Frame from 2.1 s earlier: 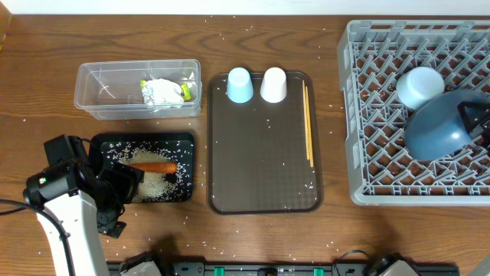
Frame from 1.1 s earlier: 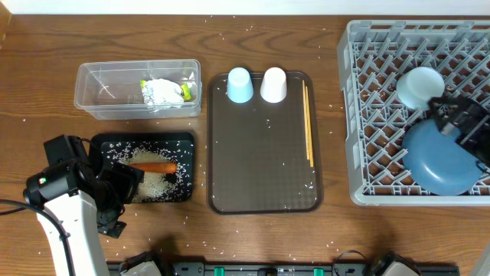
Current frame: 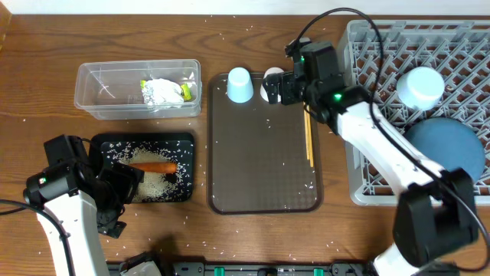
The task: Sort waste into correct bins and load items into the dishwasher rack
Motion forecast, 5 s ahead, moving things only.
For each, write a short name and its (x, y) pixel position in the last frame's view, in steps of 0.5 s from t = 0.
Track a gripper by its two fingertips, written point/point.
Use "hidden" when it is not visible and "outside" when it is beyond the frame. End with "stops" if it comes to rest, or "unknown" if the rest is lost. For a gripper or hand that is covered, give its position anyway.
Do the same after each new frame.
pale pink cup: (273, 85) (273, 85) (273, 85) (272, 84) (280, 76) (415, 64) (459, 89) (475, 115) stops
robot's right gripper: (265, 82)/(299, 76) (259, 72)/(292, 66) (258, 79)/(289, 74) (264, 83)/(284, 80) (278, 69)/(296, 67) (425, 43)/(446, 53) outside (485, 71)/outside (377, 42)/(406, 46) (244, 63)/(278, 51) (217, 71)/(248, 57)

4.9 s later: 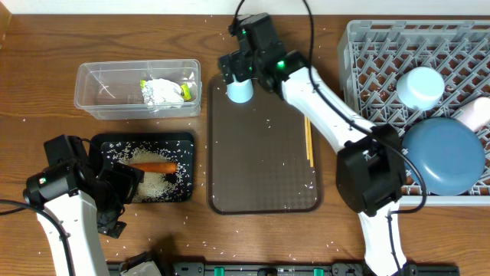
light blue cup: (240, 85) (240, 85) (239, 86) (279, 63) (348, 56) (434, 60) (479, 69) (469, 79) stops
robot's right gripper: (220, 66)/(252, 52) (219, 87)/(248, 74) (227, 85)/(245, 77) (249, 67)/(268, 62) (423, 25)/(446, 31) outside (476, 46)/outside (445, 38)/(474, 50) (349, 28)/(369, 30) (275, 83)/(295, 82) (270, 96)/(306, 95)

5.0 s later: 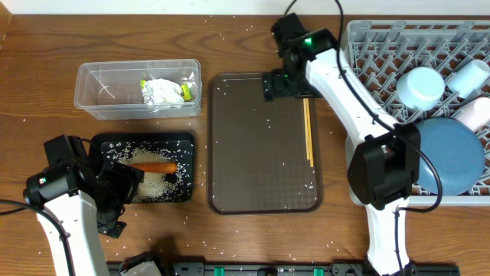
wooden chopstick: (305, 120) (305, 120) (305, 120) (304, 120) (298, 120) (291, 122) (324, 100) (374, 63) (376, 61) (375, 61) hidden
robot's right gripper: (270, 96)/(306, 95) (276, 119)/(306, 120) (276, 118)/(306, 120) (276, 121)/(306, 122) (282, 122)/(300, 122) (290, 123)/(290, 123) (309, 104)/(309, 104) (392, 59)/(392, 59) (382, 62)/(382, 62) (368, 65)/(378, 66) (346, 73)/(362, 75)

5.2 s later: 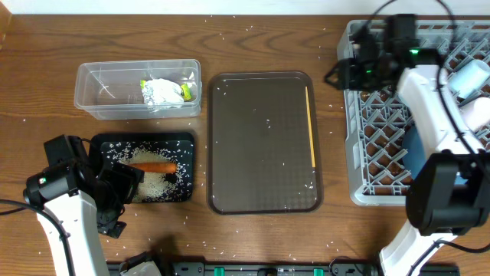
wooden chopstick: (310, 126) (310, 126) (310, 126) (310, 126) (304, 128) (296, 131) (300, 116) (342, 77) (374, 68) (376, 89) (384, 97)
robot's right gripper: (322, 80)/(338, 81) (284, 104)/(308, 103) (285, 119)/(309, 119) (285, 121)/(309, 121) (285, 125)/(307, 125) (292, 124)/(294, 124) (292, 126)/(292, 126) (356, 55)/(356, 55) (380, 54)/(381, 54) (364, 65)/(378, 66) (360, 76)/(373, 78)

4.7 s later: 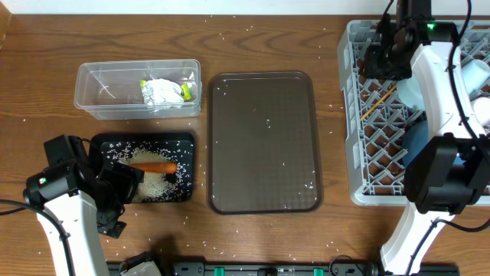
robot's right gripper: (361, 72)/(375, 73) (361, 76)/(376, 79) (363, 123)/(385, 126) (355, 146)/(394, 158) (351, 151)/(388, 165) (351, 154)/(388, 168) (354, 157)/(392, 170) (345, 148)/(383, 144) (353, 155)/(391, 153) (357, 156)/(397, 156) (356, 157)/(399, 154)

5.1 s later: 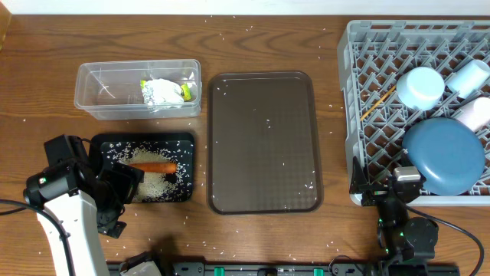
robot's left gripper: (125, 222)/(140, 182) (125, 222)/(140, 182) (125, 222)/(140, 182) (117, 200)/(141, 166) (142, 176)/(174, 161) (143, 176)/(177, 167) (150, 158)/(183, 157) (137, 160)/(171, 153) stops

